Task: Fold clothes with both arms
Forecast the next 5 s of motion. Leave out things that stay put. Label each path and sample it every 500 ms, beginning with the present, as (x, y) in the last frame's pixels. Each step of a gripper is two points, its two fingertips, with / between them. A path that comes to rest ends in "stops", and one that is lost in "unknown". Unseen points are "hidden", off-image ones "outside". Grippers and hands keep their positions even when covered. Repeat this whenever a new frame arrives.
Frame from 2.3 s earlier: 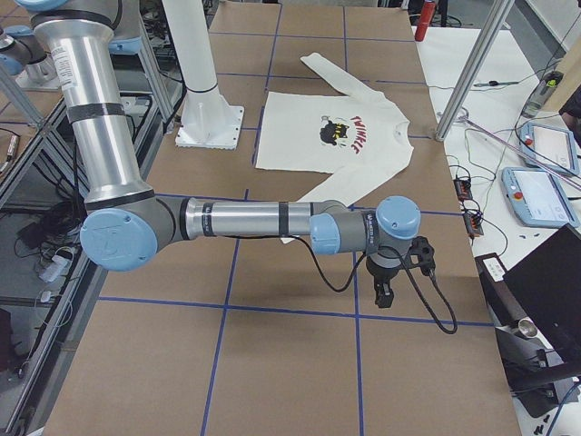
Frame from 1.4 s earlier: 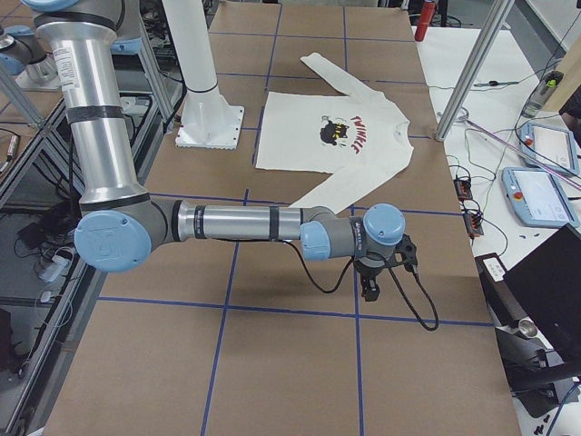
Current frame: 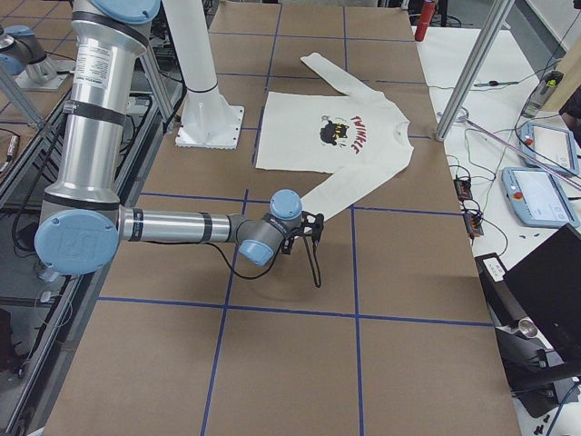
robot's left gripper: outside outside outside outside outside outside outside outside (345, 7)/(341, 9) (334, 32)/(332, 37) (323, 40)/(321, 46)
robot's right gripper: (295, 224)/(290, 247) (292, 228)/(284, 246) (290, 232)/(285, 244) (288, 230)/(288, 230) (318, 171)/(318, 171) (357, 121)/(357, 122) (359, 88)/(359, 88) (338, 76)/(338, 78) (341, 69)/(337, 81) (362, 96)/(355, 112) (377, 130)/(371, 148)

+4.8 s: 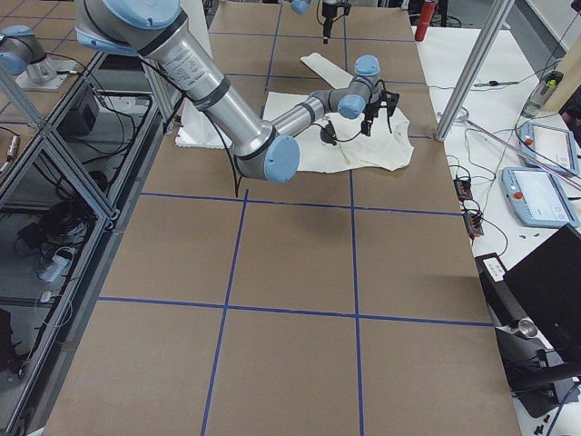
robot's left gripper: (327, 39)/(325, 44) (320, 39)/(317, 44) (314, 36)/(310, 42) (316, 38)/(313, 44) (319, 43)/(317, 49) (317, 50)/(314, 56) (315, 53)/(313, 58) (315, 57)/(315, 57) (321, 57)/(321, 57) (335, 82)/(335, 82) (338, 122)/(338, 122)
robot's right gripper: (374, 117)/(368, 135) (372, 130)/(366, 149) (374, 144)/(368, 165) (373, 151)/(367, 172) (371, 152)/(366, 173) (369, 155)/(363, 175) (368, 157)/(362, 177) (368, 157)/(363, 177) (367, 158)/(362, 179) (357, 176)/(353, 197) (358, 180)/(354, 202)

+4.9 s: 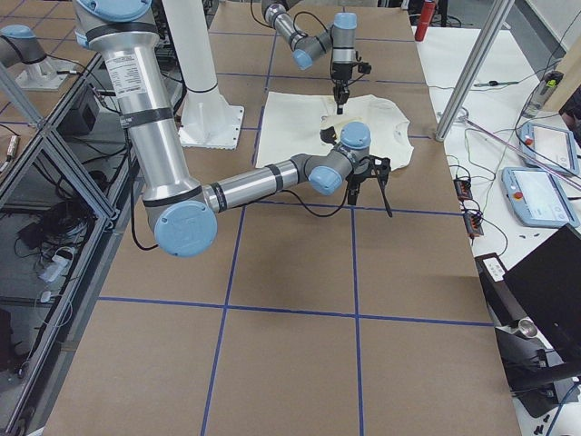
robot's left gripper: (340, 111)/(340, 111) (331, 139)/(332, 139) (333, 138)/(337, 139) (338, 107)/(341, 108) (330, 84)/(331, 85) (324, 82)/(325, 83) (324, 82)/(325, 83) (323, 82)/(325, 83) (323, 81)/(325, 83) (311, 79)/(314, 81) (285, 88)/(287, 91)
robot's right gripper: (357, 180)/(354, 202) (358, 180)/(354, 202) (358, 178)/(354, 200) (343, 156)/(336, 177) (290, 146)/(280, 164) (263, 149)/(253, 164) (264, 156)/(255, 170) (265, 160)/(256, 173) (262, 165)/(260, 167) (262, 156)/(262, 156) (265, 153)/(265, 154)

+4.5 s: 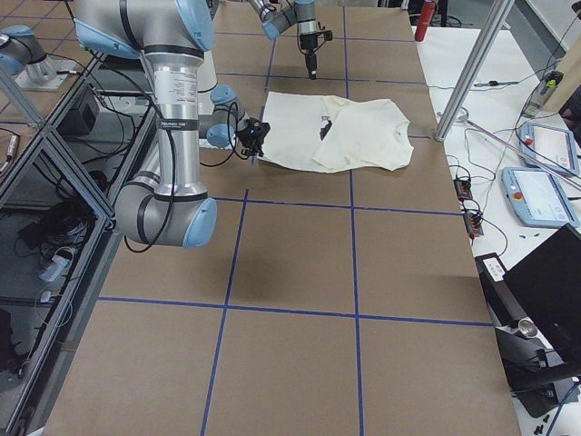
robot's left gripper: (312, 79)/(314, 81) (285, 87)/(288, 90) (274, 92)/(276, 95) (271, 92)/(273, 96) (270, 93)/(270, 93) (269, 92)/(269, 92) (266, 90)/(268, 94) (266, 92)/(268, 96) (268, 94)/(269, 94) (270, 91)/(270, 91) (259, 84)/(259, 84)
robot's right gripper: (262, 156)/(262, 157) (265, 153)/(265, 154) (266, 154)/(265, 155) (266, 155)/(265, 155) (266, 154)/(265, 155) (265, 154)/(265, 154) (265, 154)/(265, 154) (265, 154)/(265, 155) (265, 155)/(265, 155) (265, 155)/(265, 155) (252, 148)/(252, 149)

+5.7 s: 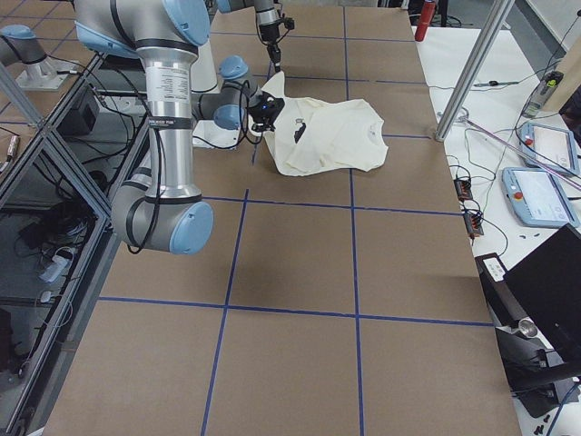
cream long-sleeve shirt: (324, 133) (335, 133) (344, 133) (346, 134) (347, 134) (347, 134) (347, 134) (347, 134) (347, 134) (347, 134) (335, 138)
robot's left gripper: (277, 72)/(277, 72) (329, 81)/(329, 81) (359, 87)/(359, 87) (364, 90)/(364, 90) (366, 88)/(366, 89) (368, 83)/(370, 86) stops
robot's right gripper: (272, 130)/(272, 131) (332, 143)/(332, 143) (368, 155)/(368, 155) (375, 163)/(374, 164) (376, 164)/(374, 167) (372, 152)/(367, 159) (341, 151)/(334, 161) (323, 158)/(315, 169) (318, 161)/(309, 172) (316, 167)/(309, 176) (312, 170)/(312, 170)

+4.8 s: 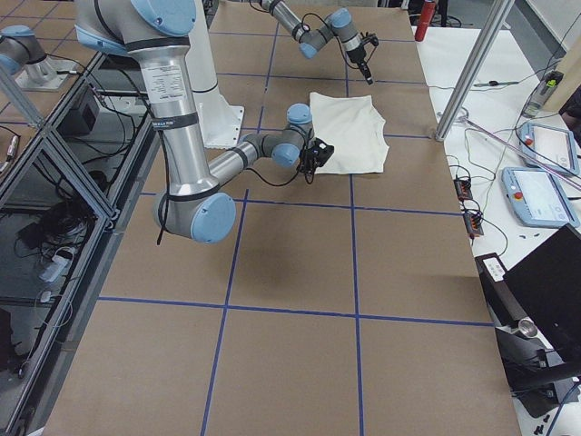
cream long-sleeve shirt: (347, 134) (322, 143) (297, 151) (280, 157) (280, 157) (280, 157) (280, 157) (280, 157) (291, 151) (303, 144) (310, 141)
robot's left gripper: (369, 82)/(371, 84) (369, 81)/(371, 83) (363, 81)/(365, 83) (357, 82)/(358, 84) (341, 86)/(343, 87) (303, 101)/(306, 102) (288, 112)/(292, 114) (288, 115)/(291, 117) (292, 116)/(293, 116) (313, 107)/(314, 108) (360, 102)/(360, 102)
robot's right gripper: (314, 170)/(311, 174) (309, 162)/(309, 162) (258, 144)/(258, 144) (226, 140)/(224, 143) (270, 136)/(260, 152) (325, 143)/(314, 162) (349, 149)/(337, 167) (353, 149)/(341, 167) (354, 148)/(341, 166) (353, 148)/(341, 166) (352, 140)/(341, 159)

